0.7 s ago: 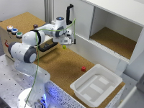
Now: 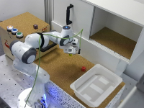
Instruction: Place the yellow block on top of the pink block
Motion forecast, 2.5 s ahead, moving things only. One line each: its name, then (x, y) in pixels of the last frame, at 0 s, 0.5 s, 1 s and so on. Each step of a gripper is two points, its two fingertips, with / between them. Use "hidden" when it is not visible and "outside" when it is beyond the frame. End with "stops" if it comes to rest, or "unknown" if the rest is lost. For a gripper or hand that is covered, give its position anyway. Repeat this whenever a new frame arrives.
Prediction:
yellow block: (70, 54) (76, 58) (79, 62) (82, 65) (84, 67) (83, 67)
gripper: (72, 51)/(69, 51) (78, 56)/(75, 56) (83, 59)/(80, 59) (86, 63)/(83, 62) (86, 65)/(83, 64) (85, 64)/(82, 63)

